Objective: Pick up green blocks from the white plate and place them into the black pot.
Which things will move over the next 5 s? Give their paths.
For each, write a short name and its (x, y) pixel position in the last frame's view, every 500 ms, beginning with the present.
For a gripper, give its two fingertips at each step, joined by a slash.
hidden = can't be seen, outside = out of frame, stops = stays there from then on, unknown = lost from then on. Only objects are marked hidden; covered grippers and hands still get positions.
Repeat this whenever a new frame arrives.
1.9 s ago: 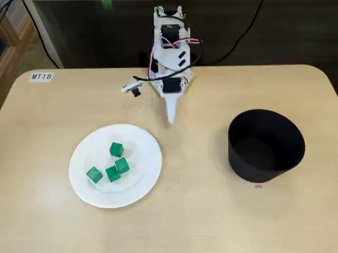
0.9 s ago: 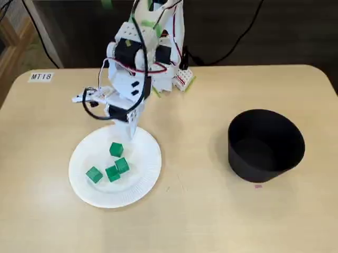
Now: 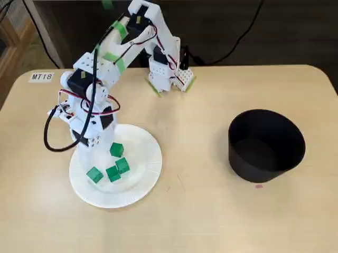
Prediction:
green block: (95, 175) (95, 175) (96, 173) (76, 172) (221, 141) (238, 148) (255, 154) (271, 161) stops
gripper: (104, 151)/(86, 167) (98, 165)/(82, 179) (98, 171)/(91, 177) (77, 169)/(69, 175) (210, 146)/(213, 150) (264, 135)/(271, 136) (262, 132)/(288, 137) (183, 134)/(183, 134) (126, 134)/(126, 134) (114, 125)/(107, 137) (121, 133)/(114, 144)

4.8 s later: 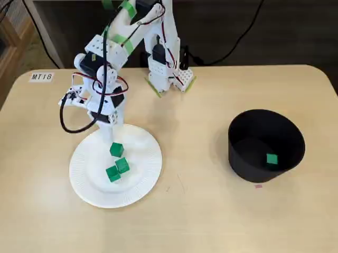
green block: (116, 150) (116, 151) (120, 151) (121, 151) (121, 149) (123, 147) (119, 129) (260, 117) (263, 146) (258, 161) (258, 161)
gripper: (119, 126)/(112, 140) (118, 140)/(111, 151) (119, 142)/(111, 154) (125, 140)/(117, 156) (123, 141)/(117, 153) (123, 144)/(120, 150) (117, 133)/(112, 136) (257, 122)/(262, 121) (260, 133)/(277, 133) (213, 140)/(213, 140) (129, 131)/(129, 131)

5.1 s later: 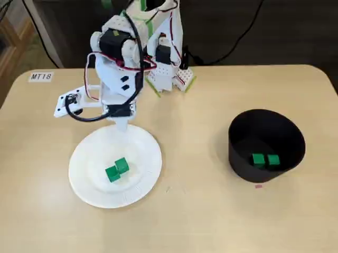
green block: (113, 173) (113, 173) (113, 173) (113, 173) (112, 173) (117, 162) (153, 128) (202, 146) (252, 164) (261, 167) (261, 167)
gripper: (123, 132)/(123, 132) (110, 148)/(110, 148) (109, 155)/(111, 177) (110, 155)/(112, 178) (111, 159)/(113, 177) (104, 163)/(103, 171) (188, 122)/(192, 124) (260, 131)/(267, 132) (256, 131)/(286, 133) (185, 134)/(185, 134) (135, 140)/(135, 140)

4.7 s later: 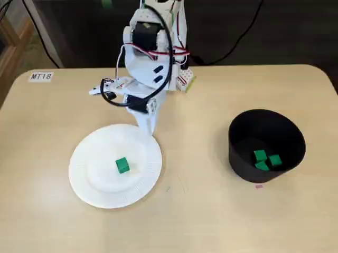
green block: (123, 165) (123, 165) (123, 165) (123, 165) (117, 165) (153, 147) (241, 123) (272, 139) (272, 160) (270, 167) (270, 167)
gripper: (150, 135)/(150, 135) (132, 143)/(132, 143) (131, 143)/(116, 149) (132, 149)/(113, 159) (128, 163)/(121, 167) (106, 154)/(97, 157) (260, 126)/(265, 123) (274, 130)/(284, 124) (264, 127)/(282, 118) (178, 105)/(178, 105) (172, 126)/(172, 126)

